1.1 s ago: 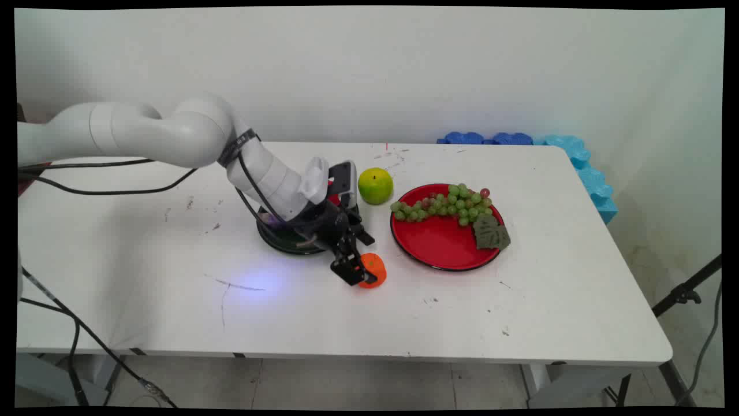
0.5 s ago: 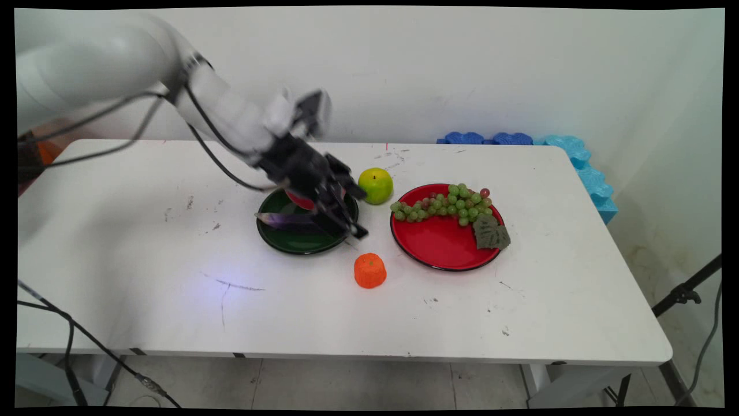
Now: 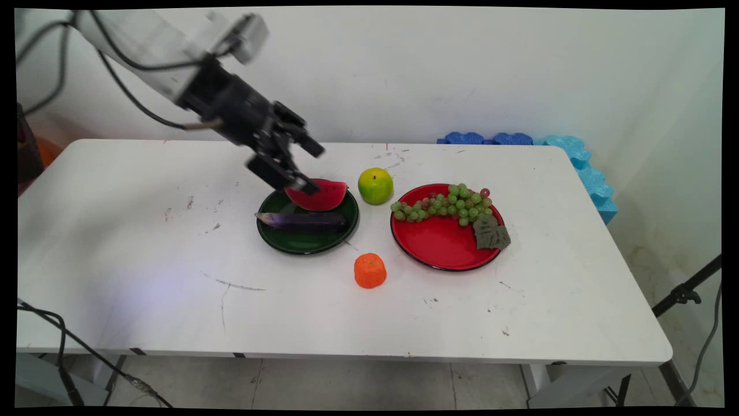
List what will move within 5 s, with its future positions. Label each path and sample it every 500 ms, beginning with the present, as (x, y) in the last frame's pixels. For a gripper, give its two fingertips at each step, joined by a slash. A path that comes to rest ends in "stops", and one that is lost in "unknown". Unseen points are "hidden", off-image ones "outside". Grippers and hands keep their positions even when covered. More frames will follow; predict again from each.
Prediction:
purple eggplant: (303, 221) (303, 221) (303, 221) (303, 221) (303, 221) (305, 216) (317, 203) (340, 192) (363, 182) (372, 211) (376, 254)
black robot gripper: (314, 190)/(320, 151) (258, 185)/(265, 150) (270, 201)/(276, 169) (287, 218)/(292, 188) (304, 236)/(307, 208) (306, 227)/(309, 207) (319, 213)/(321, 194) (344, 201)/(344, 183) (369, 188)/(367, 172) (377, 218)/(375, 201) (378, 263)/(377, 245)

